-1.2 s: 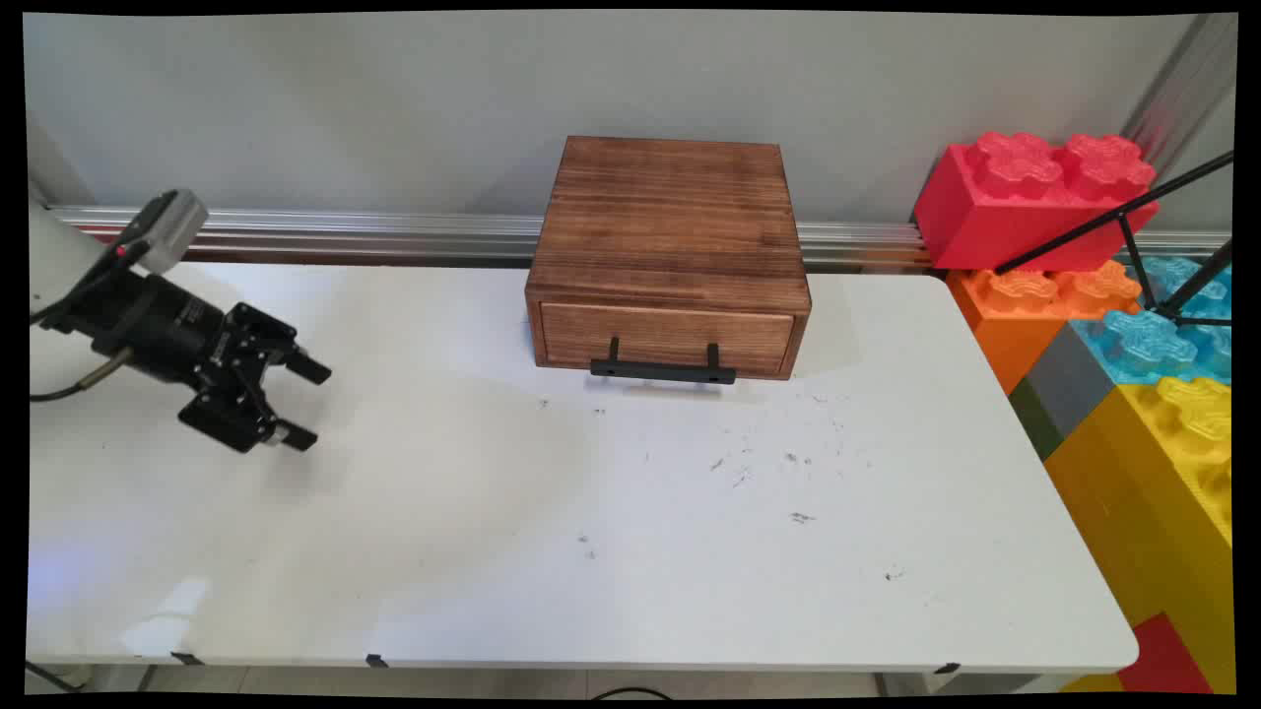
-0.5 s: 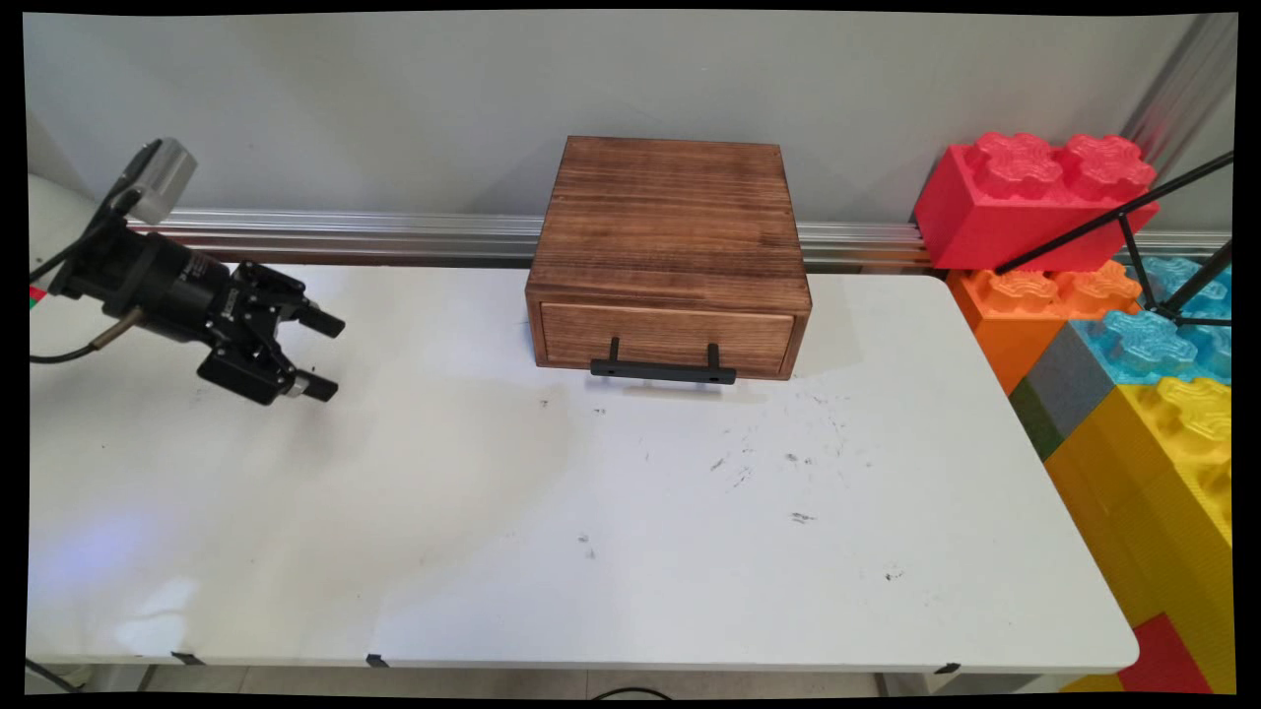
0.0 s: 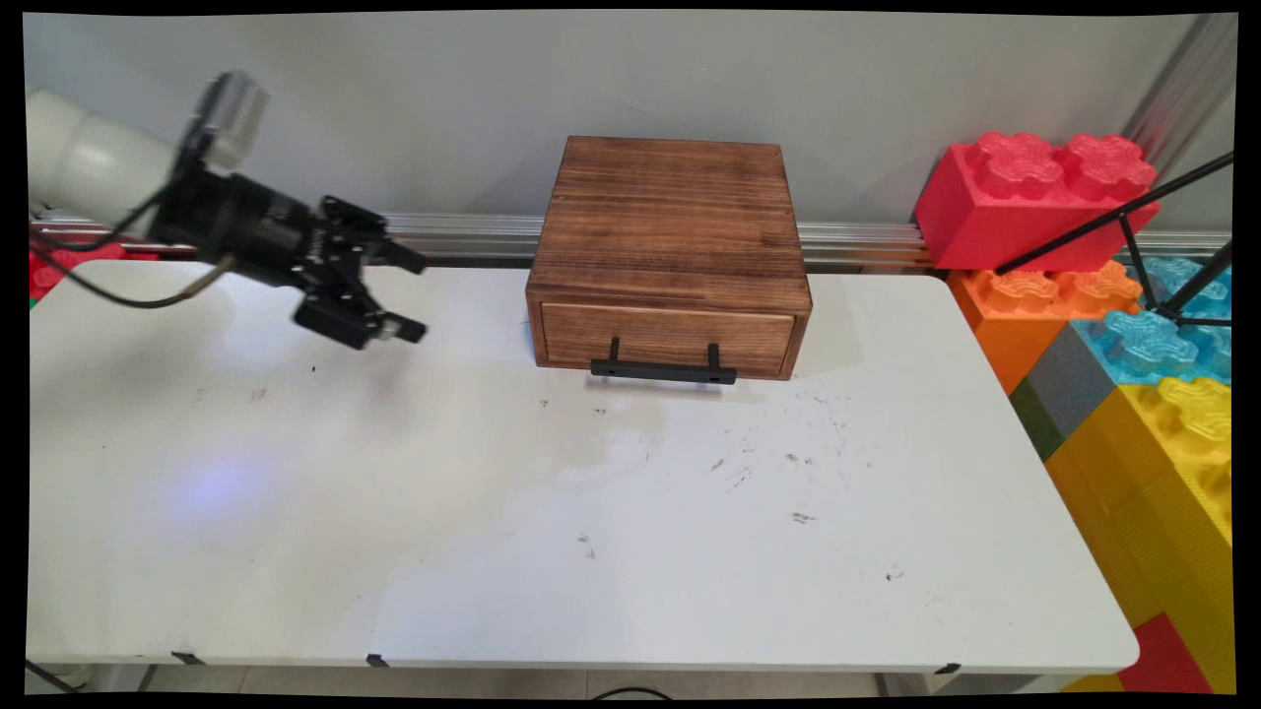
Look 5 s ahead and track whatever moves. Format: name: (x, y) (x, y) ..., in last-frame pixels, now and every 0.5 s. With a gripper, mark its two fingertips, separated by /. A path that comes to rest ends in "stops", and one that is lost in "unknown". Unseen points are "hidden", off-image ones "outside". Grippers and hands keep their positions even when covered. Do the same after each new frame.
black robot gripper: (424, 266)/(422, 335) (530, 294)/(533, 357) (585, 302)/(595, 365) (614, 310)/(620, 373) (629, 320)/(634, 384) (643, 330)/(649, 395) (654, 346)/(656, 413) (660, 356)/(661, 424) (659, 363)/(661, 433) (659, 368)/(661, 440) (663, 377)/(665, 450)

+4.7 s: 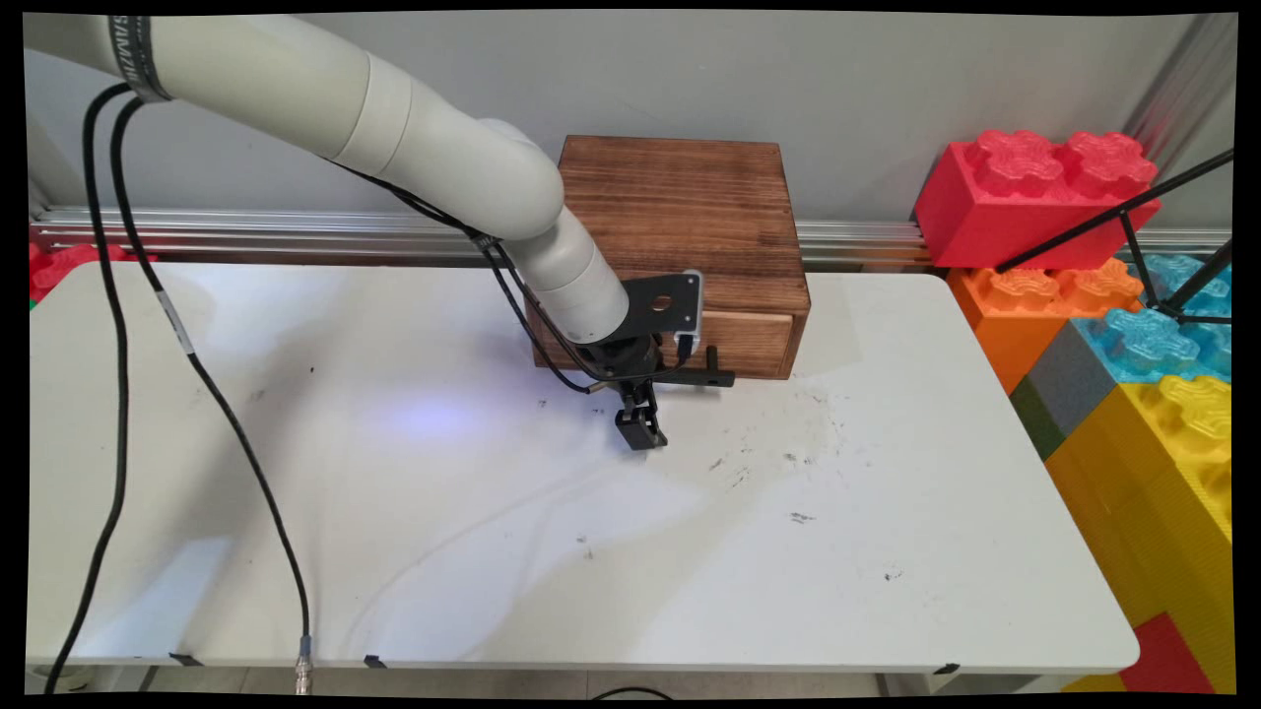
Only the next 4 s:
wooden drawer with black handle: (666, 288) (666, 297) (666, 314) (666, 338) (666, 362) (666, 385) (666, 404) (666, 417) (666, 425)
blue snack packet: hidden hidden (676, 314) (675, 335) (674, 358) (674, 381) (674, 399) (674, 412) (674, 420)
black robot gripper: (660, 370)/(662, 443) (666, 383)/(668, 456) (664, 408)/(666, 484) (661, 440)/(663, 523) (658, 475)/(660, 565) (661, 508)/(663, 602) (661, 535)/(664, 633) (659, 554)/(661, 654) (658, 565)/(660, 666)

